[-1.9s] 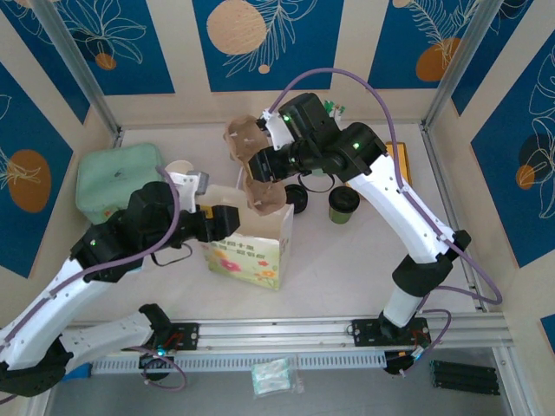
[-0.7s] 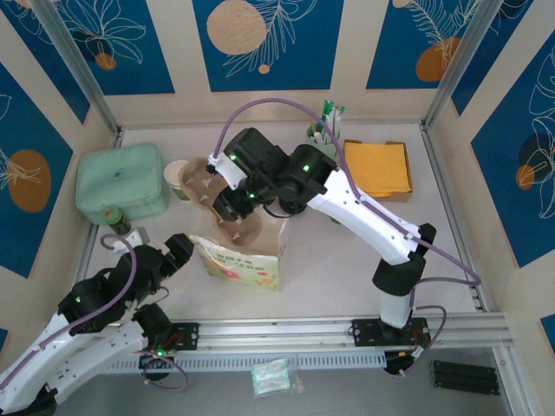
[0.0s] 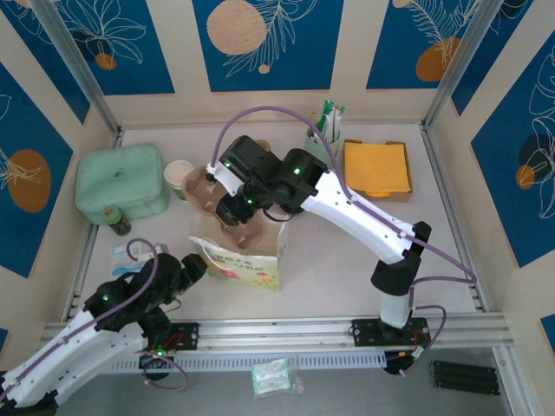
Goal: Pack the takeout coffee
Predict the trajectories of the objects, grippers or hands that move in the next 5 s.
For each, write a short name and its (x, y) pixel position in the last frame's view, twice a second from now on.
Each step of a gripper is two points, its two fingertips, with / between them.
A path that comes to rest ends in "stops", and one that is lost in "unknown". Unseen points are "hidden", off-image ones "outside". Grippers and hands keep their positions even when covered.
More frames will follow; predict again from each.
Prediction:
floral paper bag: (242, 244) (258, 240) (268, 236) (267, 236) (267, 236) (268, 236) (270, 235) (272, 236) stops
brown pulp cup carrier: (223, 206) (238, 208) (254, 202) (258, 200) (260, 200) (262, 204) (264, 207) (266, 211) (268, 216) (269, 220) (271, 224)
robot's left gripper: (182, 281)/(202, 263) (198, 264)/(219, 248) (201, 240)/(223, 225) (187, 226)/(211, 210) (197, 214)/(213, 199) (215, 213)/(226, 203) (222, 209)/(222, 208) stops
robot's right gripper: (225, 213)/(232, 206) (239, 214)/(247, 207) (252, 206)/(259, 200) (258, 203)/(266, 197) (259, 204)/(267, 198) (262, 206)/(269, 201) (265, 210)/(272, 204) (266, 215)/(273, 209) (269, 219)/(276, 213) (269, 223)/(276, 218) (271, 226)/(278, 221)

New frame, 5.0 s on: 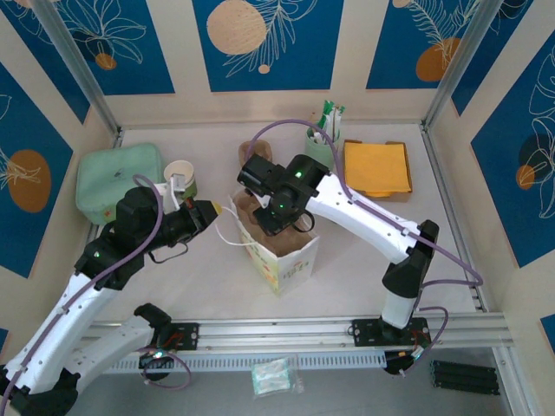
brown pulp cup carrier: (271, 224) (270, 228) (270, 233) (272, 238) (271, 241) (269, 242) (267, 240) (264, 242) (263, 245) stops
robot's right gripper: (271, 226)/(279, 221) (270, 231)/(277, 226) (271, 239)/(278, 234) (271, 247)/(279, 242) (271, 259)/(279, 254) (266, 263)/(281, 256) (259, 256)/(281, 245) (252, 238)/(276, 227) (251, 228)/(276, 216) (256, 229)/(280, 216) (260, 234)/(284, 220)

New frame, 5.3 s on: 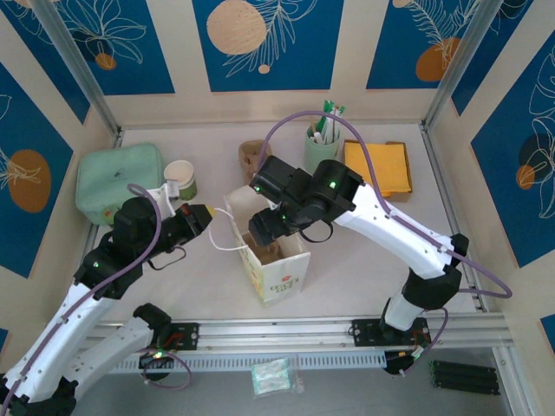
robot's left gripper: (213, 210)/(214, 210) (214, 210)/(214, 210) (210, 207)/(215, 204) (203, 196)/(216, 190) (205, 186)/(226, 179) stops
robot's right gripper: (262, 233)/(287, 220) (265, 233)/(290, 219) (272, 221)/(299, 207) (312, 196)/(341, 189) (337, 200)/(368, 200) (335, 194)/(362, 195) (333, 198)/(361, 195) (335, 200)/(360, 196) (334, 202)/(358, 198) (334, 202)/(356, 198) (337, 193)/(358, 191)

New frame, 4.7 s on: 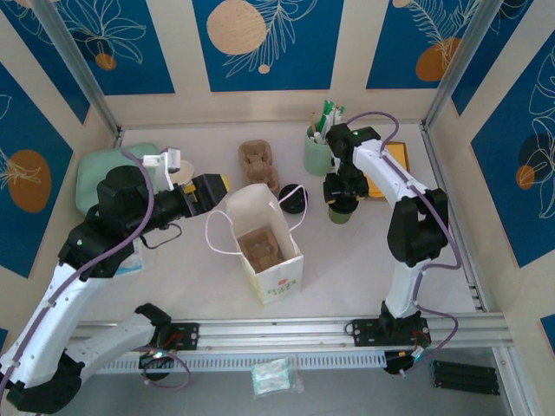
green coffee cup with black lid: (343, 205) (342, 192) (336, 193) (330, 167) (277, 175) (251, 203) (254, 218) (258, 234) (260, 243) (262, 237) (265, 231)
robot's left gripper: (207, 188)/(228, 181) (207, 190)/(229, 184) (197, 208)/(223, 202) (198, 213)/(222, 208) (199, 215)/(222, 211) (198, 215)/(219, 212) (202, 217)/(220, 215) (212, 217)/(219, 216) stops
robot's right gripper: (335, 202)/(355, 199) (337, 190)/(358, 188) (333, 201)/(356, 198) (331, 171)/(356, 168) (280, 179)/(303, 170) (251, 207)/(273, 195) (249, 220)/(271, 209) (255, 236)/(276, 224) (253, 248)/(274, 235) (273, 241)/(292, 230) (258, 229)/(277, 218)

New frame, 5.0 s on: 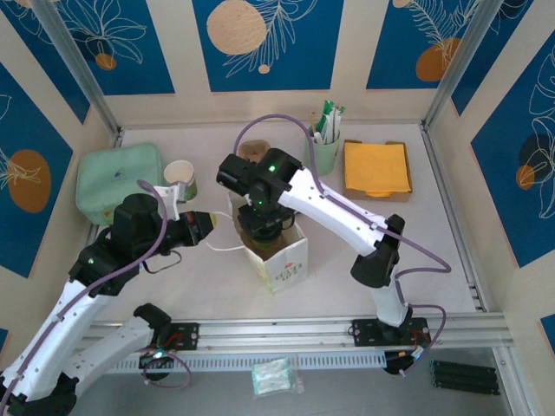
green coffee cup with black lid: (265, 231) (261, 235) (265, 239) (265, 243) (267, 246) stops
robot's right gripper: (257, 230)/(277, 218) (252, 238)/(272, 227) (264, 250)/(283, 239) (264, 255)/(284, 246) (263, 259)/(282, 249) (264, 259)/(284, 251) (264, 259)/(284, 252) (264, 260)/(284, 252) (264, 260)/(283, 252) (265, 259)/(285, 251) (271, 256)/(290, 247)

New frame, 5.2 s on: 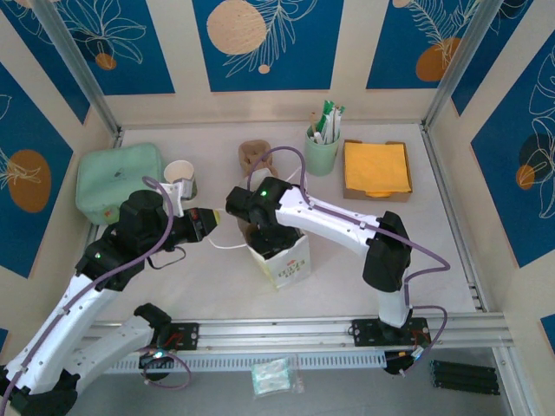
floral paper bag: (273, 230) (269, 223) (268, 221) (267, 222) (267, 222) (267, 222) (268, 220) (268, 219) (270, 217) (273, 217) (276, 217)
robot's left gripper: (218, 215)/(219, 215) (218, 211)/(219, 211) (220, 210)/(221, 210) (221, 210)/(221, 210) (222, 210)/(222, 210) (222, 210)/(222, 210) (222, 208)/(223, 208) (223, 207)/(223, 207) stops
robot's right gripper: (271, 256)/(290, 248) (272, 247)/(291, 240) (271, 247)/(291, 239) (270, 249)/(289, 241) (270, 249)/(289, 241) (270, 249)/(289, 241) (271, 247)/(290, 239) (273, 241)/(292, 232) (277, 240)/(295, 230) (281, 242)/(299, 233) (281, 243)/(300, 234)

